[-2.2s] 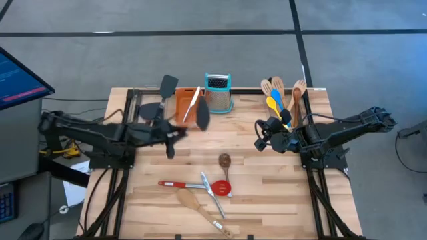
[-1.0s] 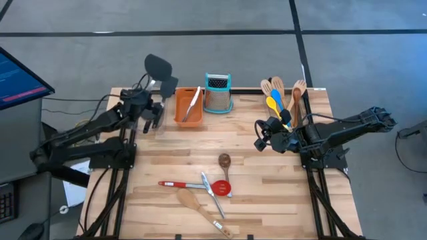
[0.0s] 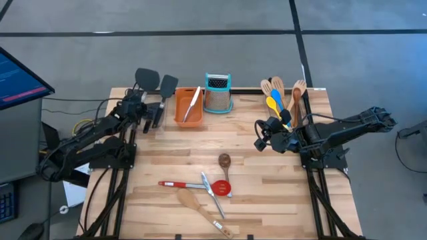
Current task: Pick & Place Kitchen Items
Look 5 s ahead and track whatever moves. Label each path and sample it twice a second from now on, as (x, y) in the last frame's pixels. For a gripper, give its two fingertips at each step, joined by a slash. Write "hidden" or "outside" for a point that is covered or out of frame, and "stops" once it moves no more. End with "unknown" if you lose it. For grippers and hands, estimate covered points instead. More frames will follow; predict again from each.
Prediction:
robot's left gripper: (141, 103)/(144, 104) (139, 103)/(146, 104) (142, 97)/(148, 99) (160, 97)/(160, 97) (176, 110)/(176, 111) (195, 127)/(195, 127) (212, 141)/(212, 141) (216, 165)/(216, 165) (206, 179)/(206, 179) (222, 177)/(222, 177) (241, 187)/(241, 187)

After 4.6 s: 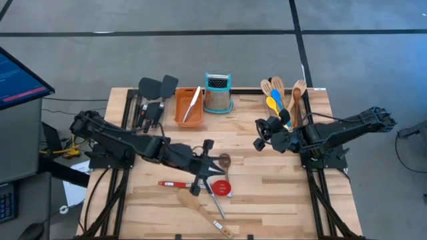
robot's left gripper: (225, 175)/(225, 175) (245, 193)/(245, 193) (226, 199)/(226, 199) (220, 200)/(220, 200) (217, 202)/(217, 202) (214, 203)/(214, 203) (215, 199)/(214, 201) (216, 199)/(213, 202) (213, 197)/(211, 201) stops

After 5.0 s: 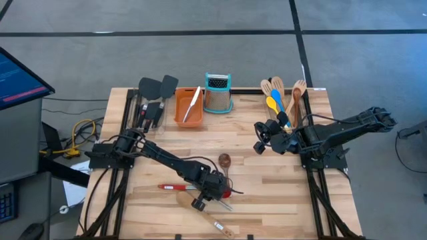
silver table knife: (212, 196) (213, 171) (213, 145) (203, 99) (195, 84) (188, 85) (185, 94) (187, 98) (190, 102) stops
robot's left gripper: (212, 200)/(212, 200) (217, 198)/(217, 198) (219, 154)/(219, 155) (205, 96)/(205, 97) (195, 75)/(195, 75) (190, 83)/(190, 83) (187, 92)/(187, 92) (190, 97)/(191, 97) (191, 102)/(191, 102) (190, 101)/(192, 102) (195, 91)/(198, 93)

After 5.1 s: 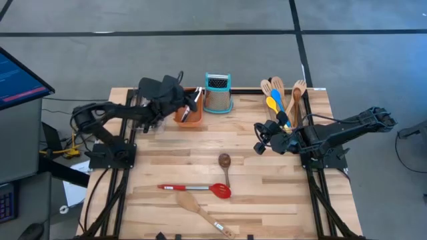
robot's left gripper: (197, 91)/(200, 92) (201, 100)/(202, 104) (206, 149)/(205, 152) (207, 173)/(207, 174) (206, 177)/(206, 177) (213, 169)/(213, 169) (207, 158)/(207, 158) (206, 175)/(206, 175) (211, 180)/(211, 180) (208, 181)/(208, 182) (198, 185)/(198, 185)

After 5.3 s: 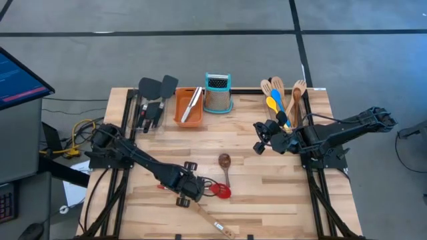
red slotted spoon: (197, 189) (197, 189) (197, 189) (197, 187) (199, 185) (203, 177) (209, 156) (214, 136) (220, 119) (232, 126) (232, 128)
robot's left gripper: (194, 186)/(194, 186) (191, 184)/(191, 185) (189, 185)/(188, 191) (186, 182)/(186, 190) (188, 184)/(188, 185) (193, 180)/(193, 181) (195, 157)/(195, 158) (201, 139)/(201, 139) (209, 127)/(209, 127) (223, 132)/(223, 132) (223, 136)/(223, 136)
robot's right gripper: (254, 125)/(254, 125) (254, 125)/(254, 125) (254, 125)/(254, 125) (254, 125)/(254, 125) (254, 125)/(254, 125) (254, 125)/(254, 125) (254, 125)/(254, 125) (250, 128)/(250, 128) (237, 139)/(237, 139) (237, 145)/(237, 145) (242, 138)/(242, 137)

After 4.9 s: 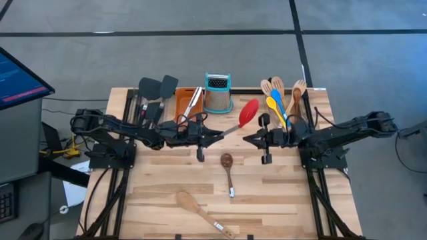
red slotted spoon: (232, 128) (233, 130) (243, 133) (249, 135) (249, 135) (250, 135) (250, 135) (250, 135) (250, 135) (262, 124) (274, 113)
robot's left gripper: (223, 135)/(223, 135) (224, 137)/(224, 138) (232, 140)/(232, 141) (237, 143)/(237, 144) (237, 143)/(237, 143) (237, 143)/(237, 143) (237, 143)/(237, 144) (237, 139)/(237, 147) stops
robot's right gripper: (243, 138)/(243, 138) (242, 142)/(242, 131) (243, 144)/(242, 130) (243, 145)/(242, 131) (244, 145)/(243, 133) (244, 140)/(244, 137) (244, 140)/(244, 137) (244, 140)/(244, 137) (244, 140)/(244, 137) (244, 133)/(244, 130) (263, 116)/(265, 114)

